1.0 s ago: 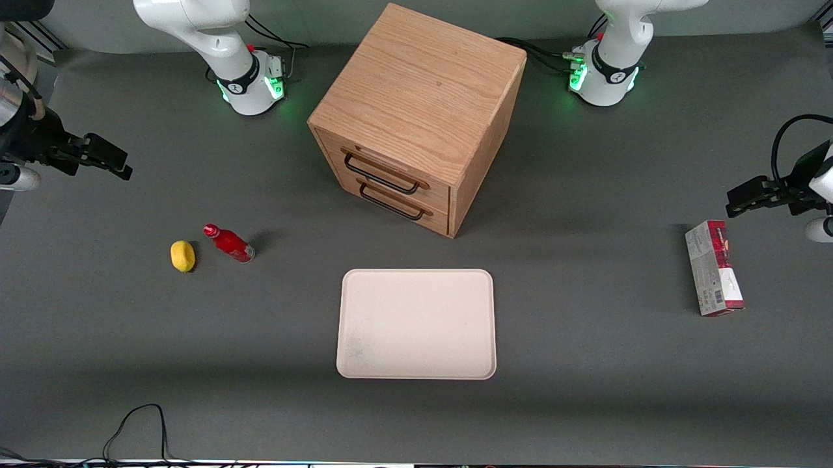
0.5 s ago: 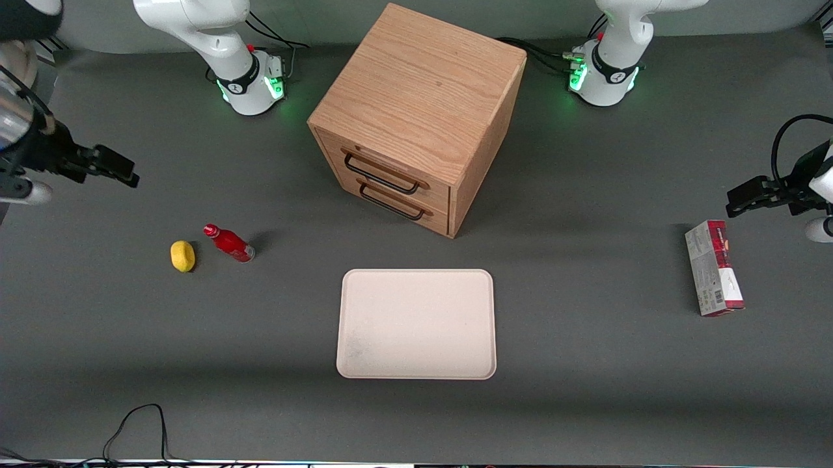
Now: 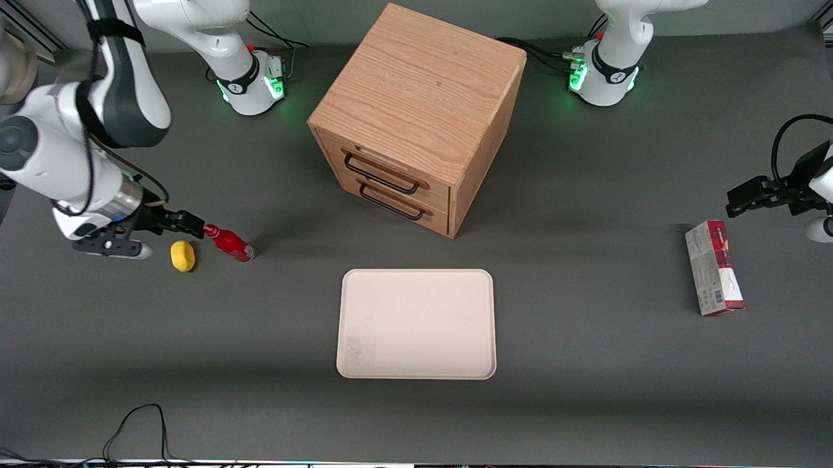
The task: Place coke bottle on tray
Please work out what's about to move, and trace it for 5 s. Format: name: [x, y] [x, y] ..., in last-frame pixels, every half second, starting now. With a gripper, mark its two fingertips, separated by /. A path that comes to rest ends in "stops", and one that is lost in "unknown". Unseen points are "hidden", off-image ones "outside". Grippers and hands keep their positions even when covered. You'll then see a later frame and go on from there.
red coke bottle: [230, 243] [230, 243] [229, 245] [228, 248] [208, 244] [192, 240] [262, 249] [318, 282] [343, 334] [354, 347] [354, 347]
gripper: [163, 231]/[201, 234] [187, 232]/[222, 233] [197, 232]/[229, 233] [209, 236]/[222, 236] [192, 243]/[206, 243] [158, 227]/[175, 227] [237, 233]/[255, 234] [296, 268]/[314, 268] [335, 326]/[350, 325] [335, 338]/[350, 338] [323, 341]/[362, 340]

